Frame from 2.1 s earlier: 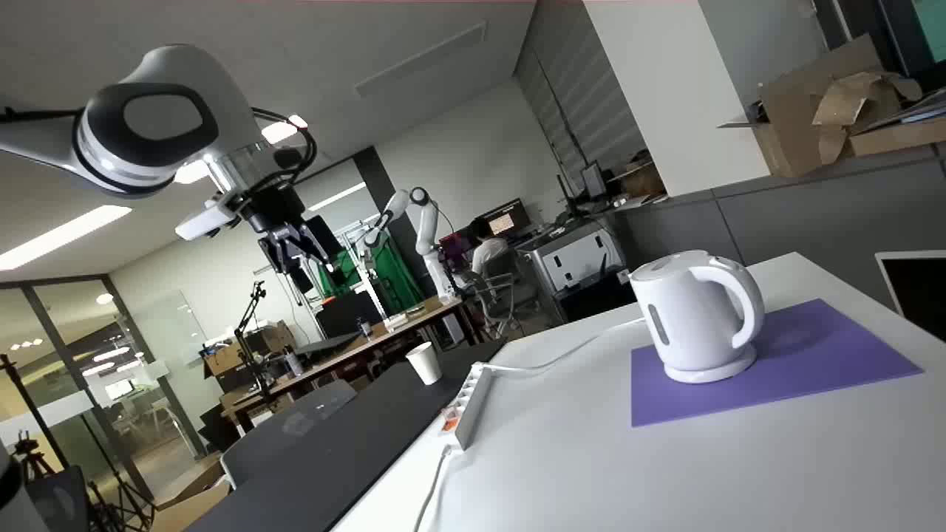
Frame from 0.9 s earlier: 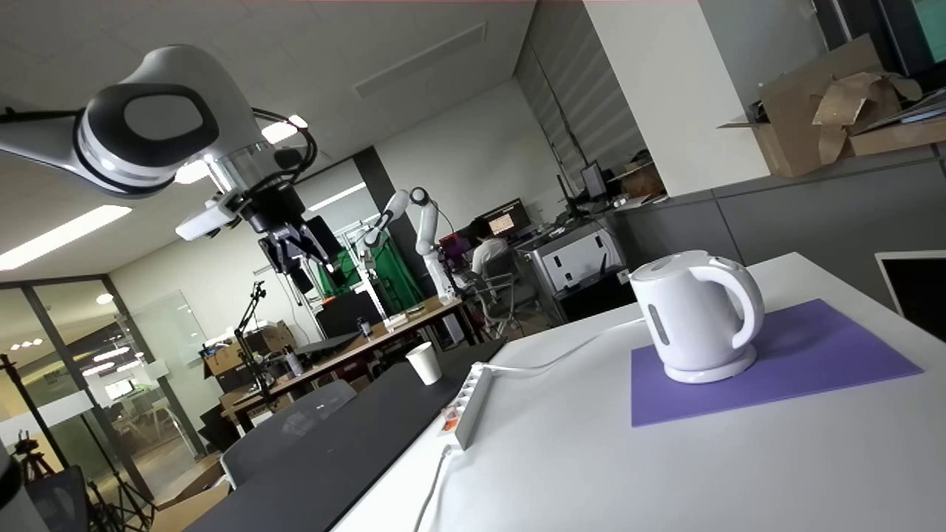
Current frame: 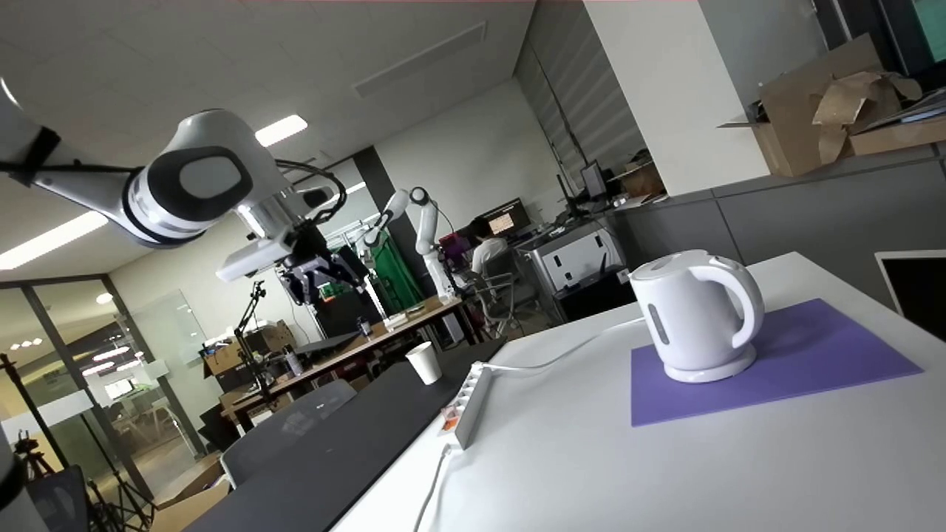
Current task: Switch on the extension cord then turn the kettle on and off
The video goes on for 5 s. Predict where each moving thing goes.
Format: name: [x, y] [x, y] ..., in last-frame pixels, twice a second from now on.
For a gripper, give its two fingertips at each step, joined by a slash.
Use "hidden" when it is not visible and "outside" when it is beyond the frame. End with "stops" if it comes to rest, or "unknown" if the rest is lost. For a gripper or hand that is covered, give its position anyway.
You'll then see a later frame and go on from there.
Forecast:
gripper: [368, 302]/[331, 315] [401, 343]/[381, 353] [425, 362]/[424, 363] [428, 368]/[428, 368] [429, 368]/[428, 368] [428, 376]/[428, 376] [434, 401]/[434, 401] [444, 416]/[443, 416] [450, 420]/[449, 420] stops

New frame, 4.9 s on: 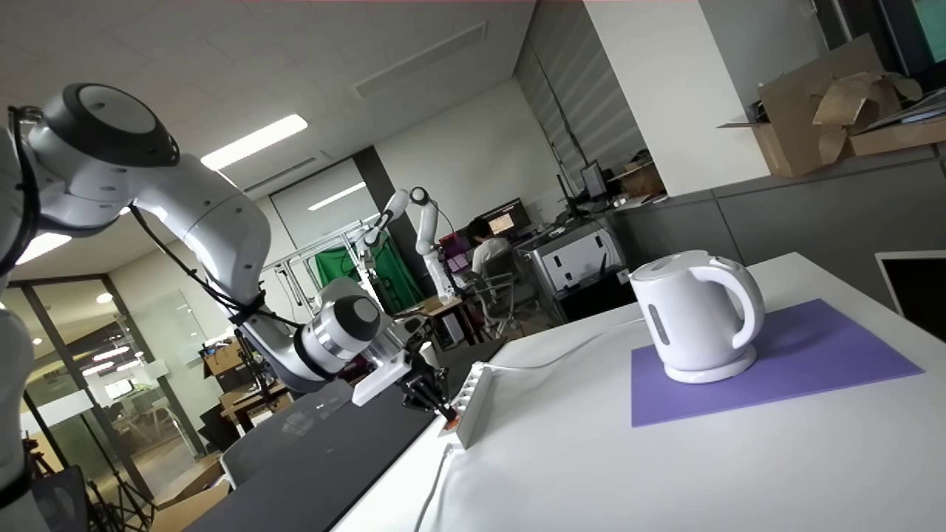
gripper: [453, 415]/[453, 415] [450, 422]/[450, 423] [451, 425]/[451, 425] [454, 423]/[454, 423] [460, 423]/[460, 423] [464, 422]/[464, 422] [456, 418]/[456, 418] [441, 400]/[441, 401] [450, 379]/[450, 379] [473, 370]/[473, 371] [494, 361]/[493, 361]

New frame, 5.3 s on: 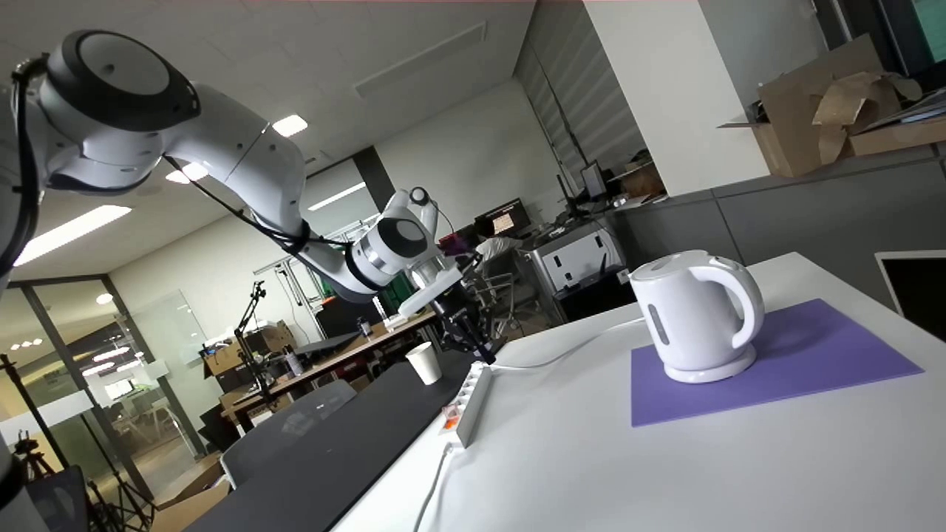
gripper: [493, 361]/[493, 361] [493, 361]/[493, 361] [493, 361]/[493, 361] [499, 348]/[499, 348] [539, 291]/[538, 291] [590, 254]/[590, 254] [594, 254]/[594, 254] [594, 254]/[594, 254] [598, 251]/[598, 251] [637, 229]/[637, 230] [677, 228]/[677, 229]

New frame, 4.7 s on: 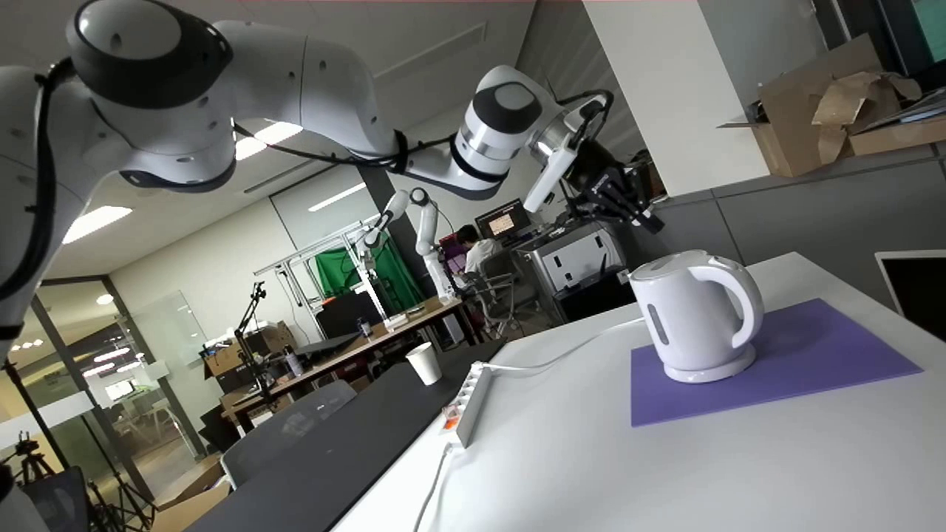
gripper: [659, 228]/[659, 228] [689, 227]/[689, 227] [720, 233]/[720, 234] [728, 246]/[728, 246] [723, 249]/[723, 249] [719, 251]/[719, 251] [715, 255]/[715, 255] [702, 235]/[702, 235] [692, 200]/[691, 201] [700, 201]/[699, 202] [719, 208]/[718, 208]

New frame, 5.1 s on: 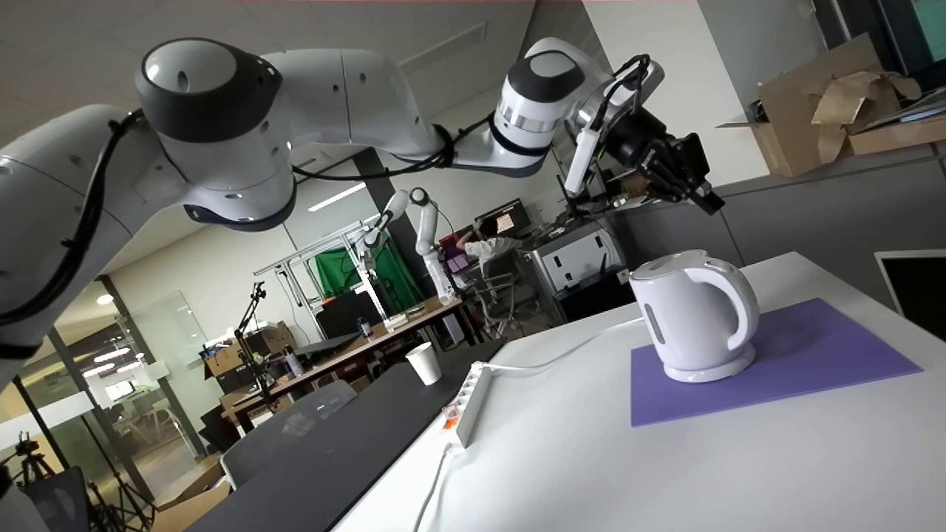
gripper: [719, 208]/[718, 208] [717, 207]/[717, 207] [721, 206]/[720, 206] [776, 194]/[776, 194] [789, 228]/[788, 228] [783, 228]/[782, 228] [776, 232]/[775, 232] [747, 257]/[746, 257] [736, 263]/[736, 263] [733, 264]/[732, 264] [732, 269]/[732, 269]

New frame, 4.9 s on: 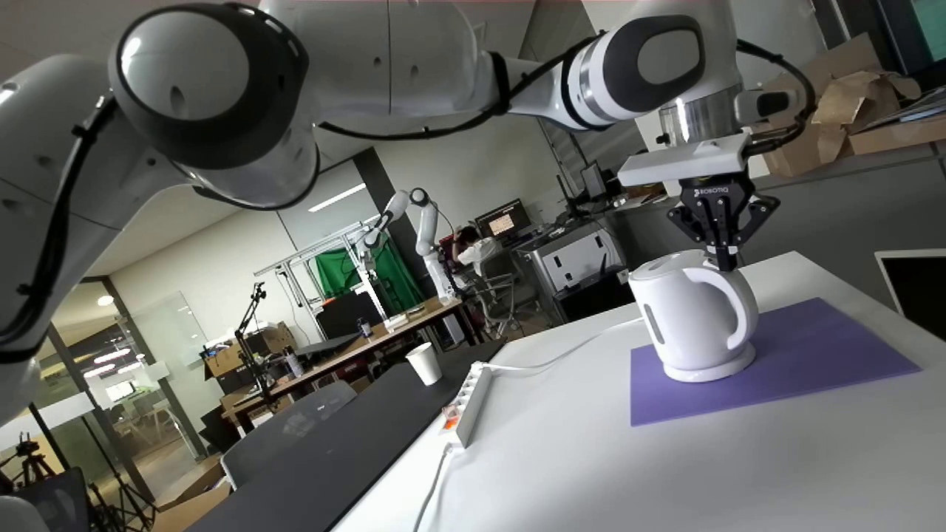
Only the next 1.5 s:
gripper: [732, 269]/[731, 269] [735, 273]/[735, 273] [738, 211]/[733, 212] [742, 153]/[702, 174]

